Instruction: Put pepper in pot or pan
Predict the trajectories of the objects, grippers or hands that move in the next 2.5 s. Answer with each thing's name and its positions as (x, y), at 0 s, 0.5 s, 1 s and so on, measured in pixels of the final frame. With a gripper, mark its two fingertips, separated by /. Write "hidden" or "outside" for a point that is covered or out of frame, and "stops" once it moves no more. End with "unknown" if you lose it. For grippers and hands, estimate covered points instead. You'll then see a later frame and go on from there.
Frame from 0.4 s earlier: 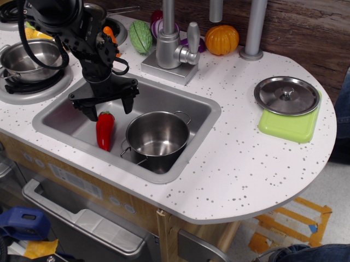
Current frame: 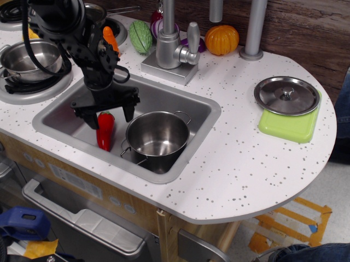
red chili pepper: (104, 130) (105, 130) (109, 130) (108, 123) (120, 99) (133, 113)
black gripper: (96, 129)/(129, 121) (94, 135)/(125, 128) (96, 134)/(122, 127) (95, 126)/(118, 122) (104, 102)/(129, 99) (114, 118)/(139, 112)

